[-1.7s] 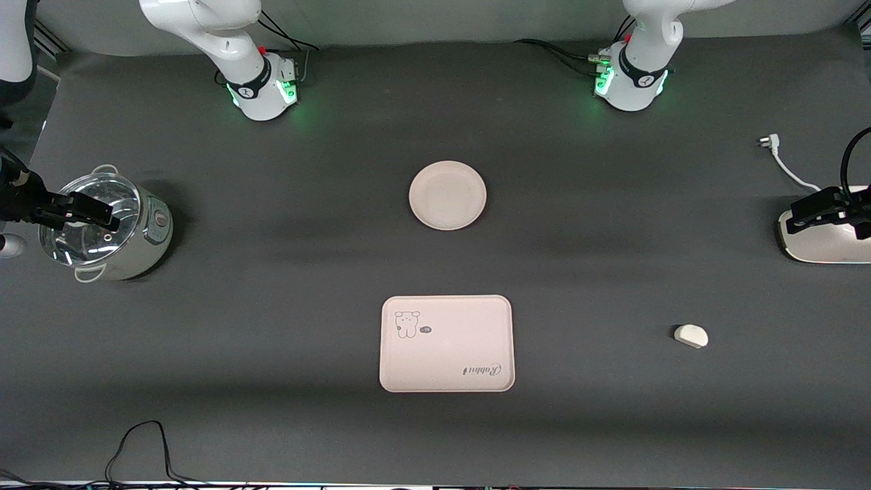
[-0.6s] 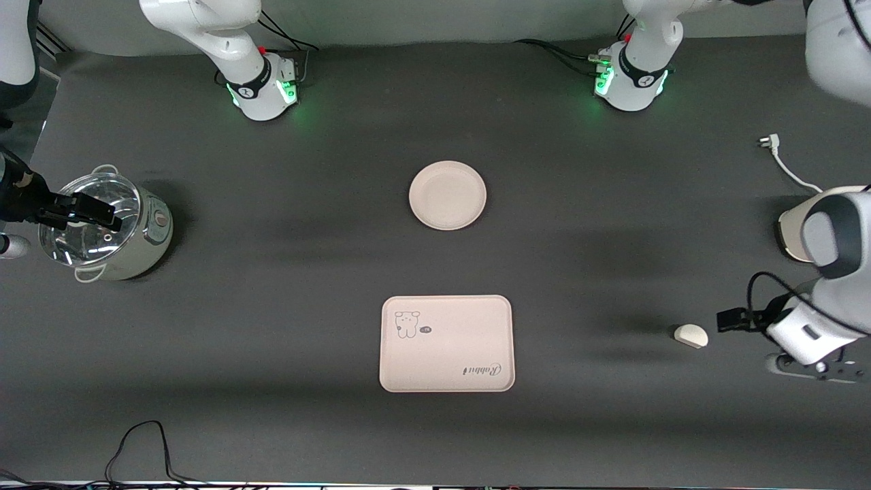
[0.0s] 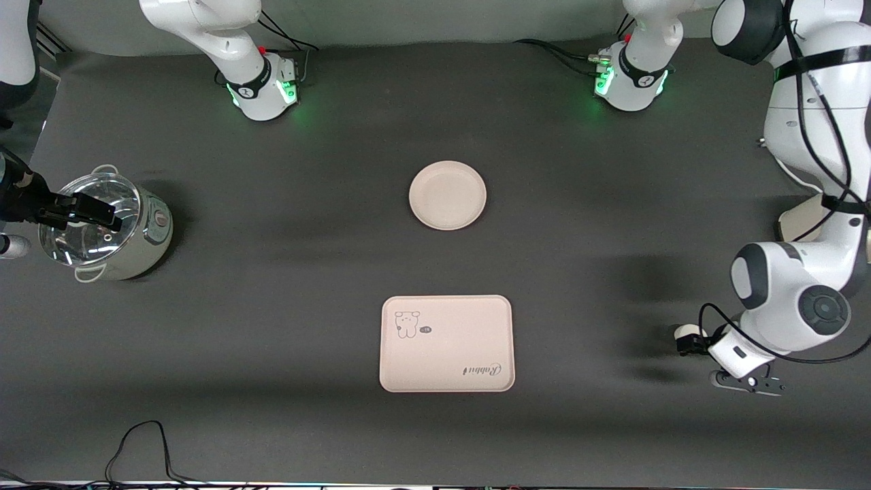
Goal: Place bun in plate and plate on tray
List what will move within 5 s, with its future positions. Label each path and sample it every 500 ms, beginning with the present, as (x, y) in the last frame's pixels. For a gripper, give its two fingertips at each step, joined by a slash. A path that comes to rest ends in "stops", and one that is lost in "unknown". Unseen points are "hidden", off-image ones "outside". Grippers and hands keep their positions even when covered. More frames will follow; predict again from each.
white bun: (691, 335) hidden hidden (690, 312) hidden hidden hidden hidden hidden (459, 201) (459, 201)
robot's left gripper: (683, 353)/(724, 359) (671, 343)/(709, 348) (682, 339)/(694, 340) (653, 297)/(658, 297) (525, 232)/(531, 232) (467, 206)/(472, 205) (453, 206)/(457, 205) (442, 209)/(468, 204) (442, 216)/(477, 212) (512, 253)/(556, 253) (663, 240)/(722, 239)
robot's right gripper: (68, 224)/(117, 226) (68, 224)/(117, 226) (68, 224)/(117, 226) (69, 225)/(118, 226) (69, 225)/(118, 226) (70, 224)/(119, 226) (71, 224)/(120, 226) (71, 224)/(120, 226) (71, 224)/(120, 226) (87, 223)/(135, 223) (248, 191)/(297, 191)

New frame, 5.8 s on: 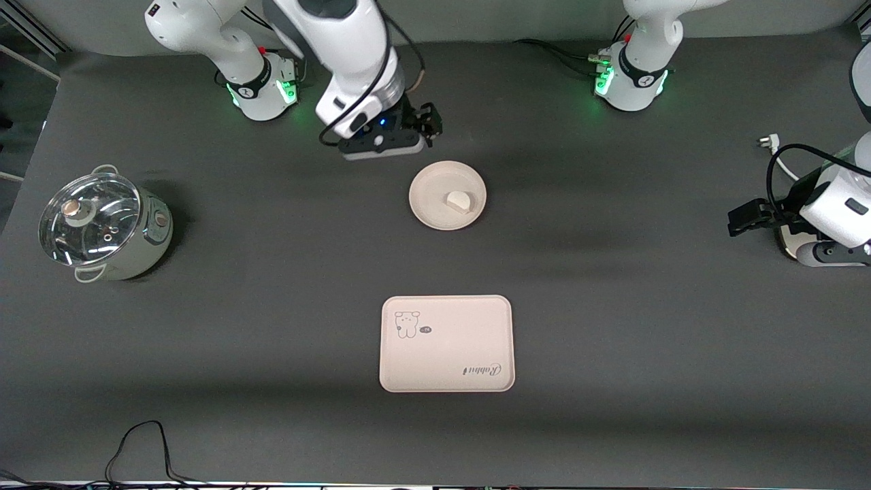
white bun: (459, 201) (459, 201) (459, 201) (459, 201) (459, 201) (459, 201) (458, 201) (458, 197) (461, 181) (474, 229) (483, 290)
round beige plate: (448, 195) (448, 195) (448, 195) (448, 195) (448, 195) (448, 195) (448, 194) (447, 190) (449, 176) (462, 222) (470, 281)
robot's right gripper: (382, 149)/(428, 144) (380, 191)/(417, 185) (397, 207)/(429, 200) (391, 204)/(422, 199) (394, 199)/(425, 194) (403, 199)/(419, 197) (413, 198)/(415, 197) (410, 194)/(412, 194) (405, 176)/(406, 176) (414, 197)/(415, 197) (424, 287)/(426, 287)

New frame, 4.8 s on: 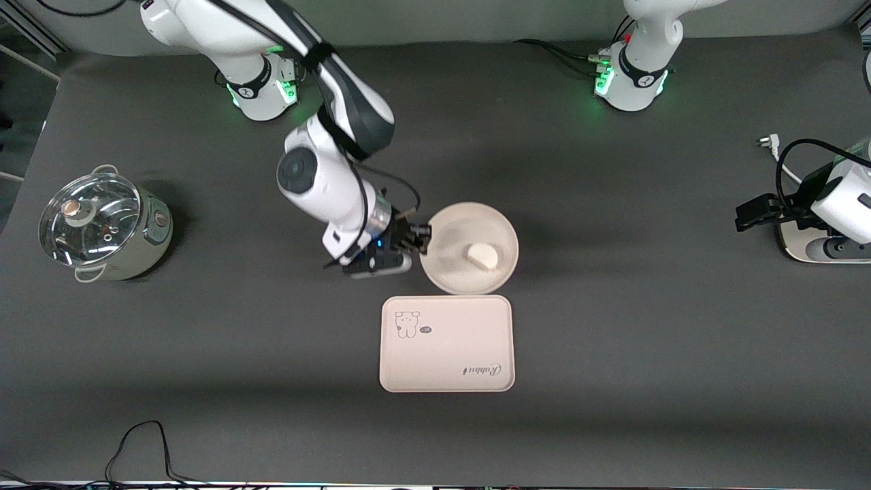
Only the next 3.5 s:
white bun: (482, 256) (479, 320) (467, 341) (461, 347) stops
round beige plate: (470, 248) (466, 310) (454, 333) (448, 339) stops
robot's left gripper: (740, 226)/(797, 225) (737, 228)/(793, 226) (723, 217)/(778, 217) (729, 226)/(786, 226) (735, 229)/(793, 228) (739, 241)/(796, 240) stops
robot's right gripper: (422, 253)/(424, 252) (419, 318)/(420, 318) (410, 336)/(412, 336) (405, 340)/(411, 340) (372, 335)/(407, 333) (227, 280)/(273, 277) (93, 221)/(144, 216) (70, 221)/(122, 218)

